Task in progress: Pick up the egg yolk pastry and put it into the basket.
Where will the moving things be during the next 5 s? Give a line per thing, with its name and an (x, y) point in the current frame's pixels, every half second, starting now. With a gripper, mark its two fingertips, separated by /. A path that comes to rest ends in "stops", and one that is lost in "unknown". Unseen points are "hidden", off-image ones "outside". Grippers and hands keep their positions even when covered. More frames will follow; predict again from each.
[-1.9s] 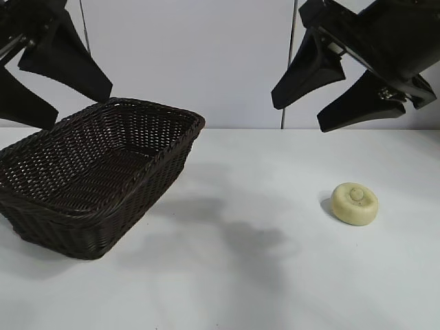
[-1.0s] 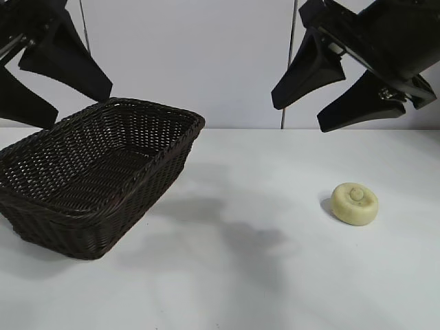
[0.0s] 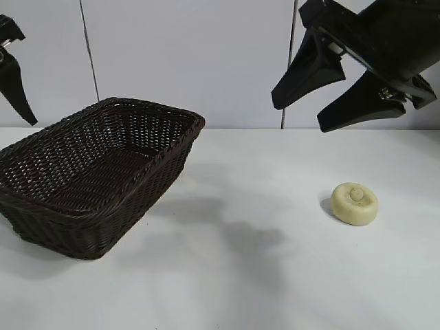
dark wicker basket: (96, 175) (101, 175) (109, 174) (117, 173) (148, 159) (175, 170) (165, 179) (167, 171) (166, 167) (170, 184) (171, 193)
left gripper: (0, 138)/(35, 124) (8, 154)/(37, 142) (24, 184)/(42, 174) (37, 207)/(47, 198) (51, 185)/(61, 178) (68, 178)/(78, 173) (66, 177)/(75, 173) (70, 173)/(79, 168) (70, 171)/(80, 166) (75, 187)/(84, 183) (79, 196)/(89, 192)

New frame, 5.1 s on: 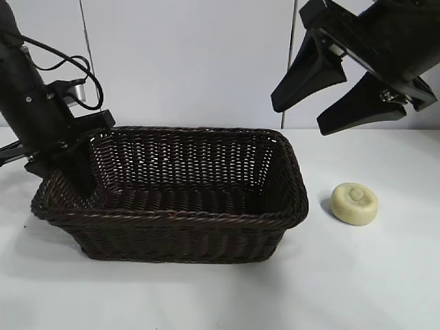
left gripper: (80, 197)/(89, 193) (57, 149)/(106, 134) (4, 121)/(55, 119) (1, 118)/(10, 116) outside outside outside outside outside outside outside
right gripper: (275, 111)/(321, 133) (275, 111)/(321, 134) (275, 111)/(321, 134) (275, 111)/(321, 134) (275, 111)/(321, 134) (275, 111)/(321, 134) (275, 111)/(321, 134) (275, 111)/(321, 134) (282, 115)/(330, 138) (313, 125)/(364, 137) (344, 142)/(394, 151)

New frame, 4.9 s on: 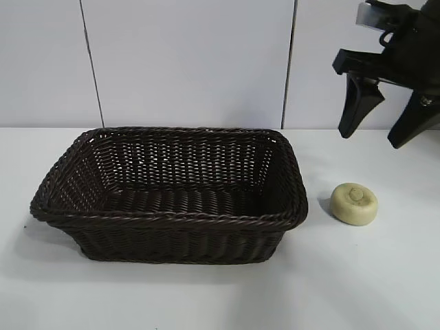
yellow egg yolk pastry: (354, 204) (354, 204) (352, 204) (356, 202) (374, 136) (367, 106) (272, 104) (197, 91) (182, 138) (185, 179) (189, 188)
right gripper: (344, 138)/(395, 147) (344, 165)/(393, 174) (336, 201)/(381, 211) (351, 203)/(375, 200) (368, 139)/(391, 134) (360, 108)/(383, 102) (266, 107)/(288, 100) (191, 96)/(214, 90) (179, 142)/(198, 137) (181, 181)/(200, 175) (192, 158)/(225, 158)

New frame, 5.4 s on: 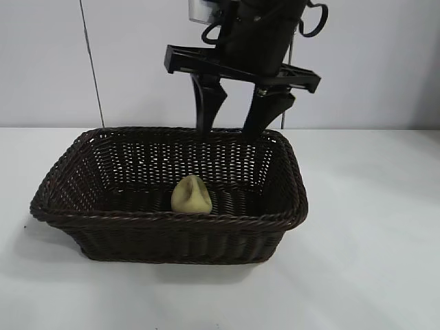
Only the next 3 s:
right gripper: (203, 139)/(247, 142) (298, 129)/(344, 128) (383, 122)/(423, 120) (426, 134)/(439, 133) outside outside outside

